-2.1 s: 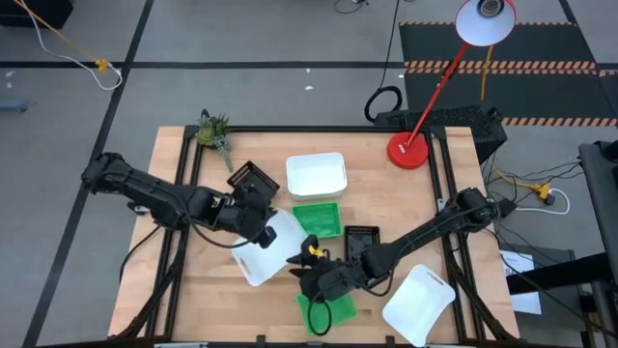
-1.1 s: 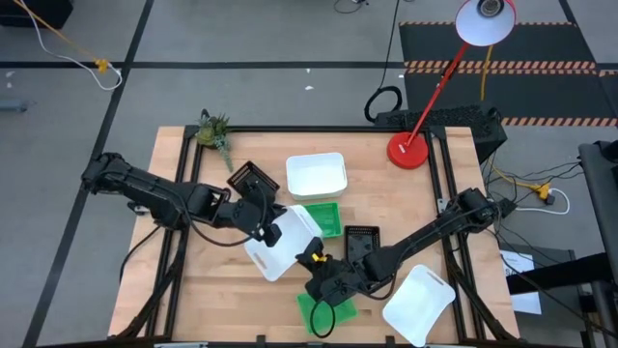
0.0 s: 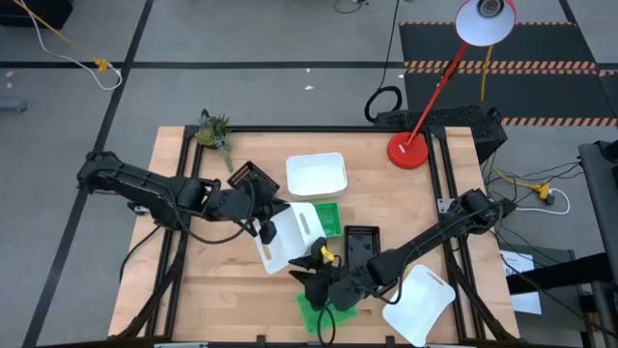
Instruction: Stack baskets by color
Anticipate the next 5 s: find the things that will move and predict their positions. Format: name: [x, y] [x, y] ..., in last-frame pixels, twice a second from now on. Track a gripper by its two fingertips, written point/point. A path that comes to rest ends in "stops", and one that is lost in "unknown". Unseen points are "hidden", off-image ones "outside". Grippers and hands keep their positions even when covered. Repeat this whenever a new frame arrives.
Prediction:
white plastic basket: [290, 237] [294, 226] [298, 215] [295, 203] [293, 199] [299, 200] [305, 207] [312, 213] [324, 230] [333, 228] [332, 260]
robot's left gripper: [290, 206]/[290, 206] [290, 202]/[291, 202] [287, 184]/[287, 184] [276, 178]/[276, 178] [273, 175]/[273, 175] [281, 180]/[281, 180] [281, 199]/[282, 201] [288, 226]/[291, 234] [283, 215]/[290, 237] [284, 218]/[290, 239] [300, 211]/[303, 236]
robot's right gripper: [289, 265]/[289, 256] [298, 266]/[297, 259] [303, 242]/[305, 234] [298, 227]/[306, 218] [307, 226]/[315, 218] [309, 215]/[318, 208] [318, 209]/[326, 205] [338, 198]/[339, 198] [341, 208]/[341, 208] [344, 213]/[344, 213] [331, 260]/[331, 260]

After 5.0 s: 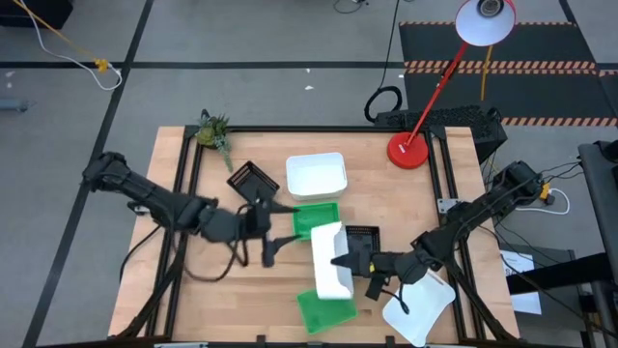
white plastic basket: [332, 260] [322, 241] [324, 185] [325, 170] [325, 165] [321, 171] [309, 194] [297, 217] [289, 237] [280, 256] [276, 272]
robot's left gripper: [300, 211]/[303, 236] [307, 203]/[307, 221] [289, 212]/[293, 231] [307, 200]/[315, 216] [313, 188]/[318, 197] [315, 183]/[317, 186] [302, 183]/[303, 184] [287, 184]/[287, 184] [283, 197]/[283, 197] [281, 215]/[281, 215] [275, 242]/[275, 242]
robot's right gripper: [331, 260]/[331, 260] [321, 240]/[321, 240] [326, 176]/[326, 176] [330, 156]/[330, 156] [336, 152]/[336, 152] [335, 156]/[335, 156] [330, 176]/[335, 169] [327, 217]/[336, 200] [320, 243]/[321, 229] [317, 257]/[314, 247] [309, 276]/[305, 269]

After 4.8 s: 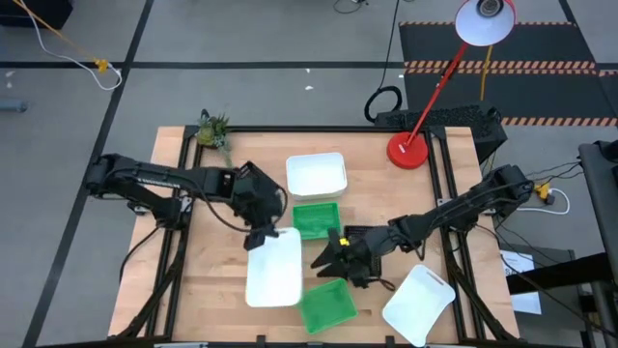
white plastic basket: [274, 268] [277, 276] [275, 279] [277, 278] [279, 276] [279, 271] [278, 264] [280, 254] [284, 206] [292, 176] [303, 164]
robot's left gripper: [278, 235]/[278, 235] [273, 248]/[273, 248] [274, 249]/[274, 249] [282, 248]/[282, 248] [296, 243]/[296, 249] [309, 235]/[304, 255] [311, 220]/[303, 245] [294, 188]/[293, 212] [261, 165]/[266, 182] [234, 152]/[244, 166] [231, 154]/[240, 167]
robot's right gripper: [315, 274]/[311, 266] [301, 280]/[296, 274] [298, 283]/[292, 279] [297, 280]/[295, 278] [296, 279]/[296, 279] [296, 279]/[296, 279] [296, 277]/[296, 277] [295, 269]/[295, 269] [292, 225]/[292, 225] [301, 193]/[301, 193] [308, 178]/[308, 178]

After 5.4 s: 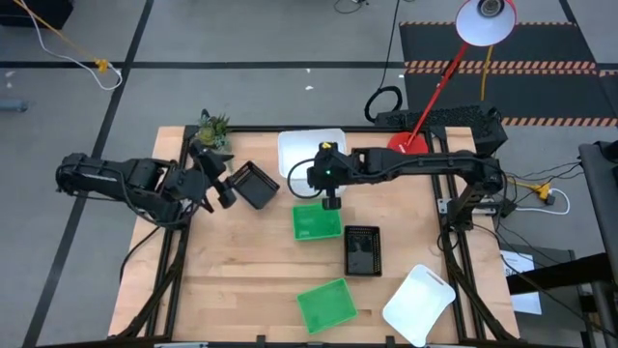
white plastic basket: [312, 155] [313, 164] [316, 166] [315, 167] stops
robot's left gripper: [235, 156]/[244, 170] [253, 169]/[258, 185] [253, 169]/[258, 185] [253, 168]/[258, 185] [253, 168]/[258, 185] [253, 169]/[258, 185] [253, 169]/[258, 185] [253, 169]/[258, 185] [254, 173]/[258, 189] [261, 183]/[265, 198] [263, 195]/[268, 208]
robot's right gripper: [311, 178]/[311, 177] [312, 185]/[312, 185] [314, 185]/[314, 185] [313, 186]/[313, 186] [313, 186]/[313, 186] [313, 184]/[313, 183] [313, 185]/[313, 182] [311, 191]/[311, 186] [314, 209]/[314, 203] [335, 242]/[335, 236] [354, 276]/[354, 270]

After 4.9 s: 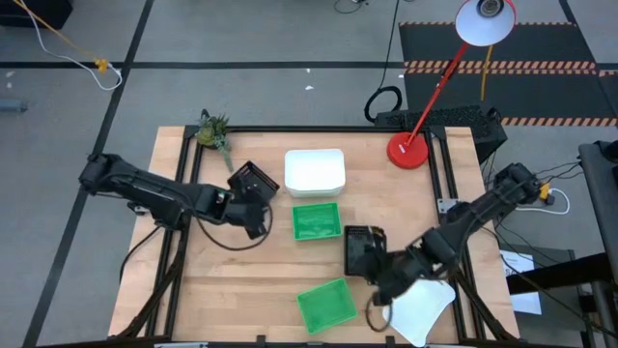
black mesh basket: [253, 185] [253, 185] [253, 185] [253, 185] [252, 184] [254, 183] [266, 198] [284, 223] [303, 244] [330, 247] [353, 241]
robot's left gripper: [262, 194]/[268, 208] [262, 193]/[269, 206] [259, 193]/[267, 204] [259, 194]/[265, 203] [261, 198]/[265, 204] [263, 201]/[263, 202] [262, 205]/[262, 205] [271, 232]/[271, 232] [284, 262]/[284, 263] [317, 268]/[317, 269] [341, 262]/[341, 263]
robot's right gripper: [352, 272]/[352, 265] [351, 273]/[351, 267] [350, 270]/[349, 264] [349, 271]/[349, 264] [349, 271]/[348, 264] [349, 271]/[348, 264] [347, 267]/[346, 261] [343, 262]/[343, 256] [334, 262]/[333, 255] [352, 263]/[353, 255] [365, 254]/[366, 246]

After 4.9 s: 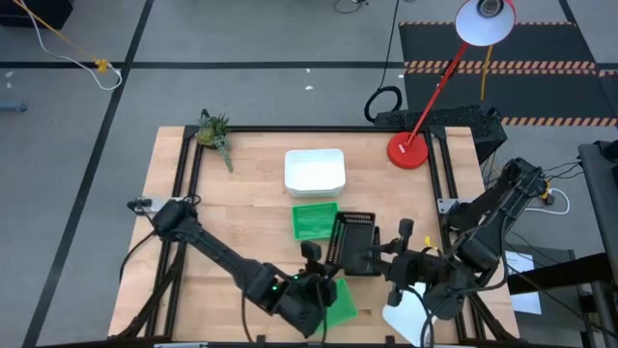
black mesh basket: [351, 241] [357, 243] stops
robot's left gripper: [339, 265]/[339, 265] [345, 266]/[346, 267] [355, 266]/[355, 267] [355, 268]/[355, 268] [353, 267]/[353, 267] [351, 263]/[353, 270] [337, 268]/[338, 277] [299, 291]/[299, 297] [290, 283]/[291, 289] stops
robot's right gripper: [363, 255]/[365, 248] [369, 249]/[370, 242] [371, 248]/[373, 240] [372, 246]/[374, 239] [372, 248]/[374, 241] [372, 249]/[374, 241] [369, 251]/[370, 244] [355, 267]/[356, 261] [359, 274]/[359, 269] stops

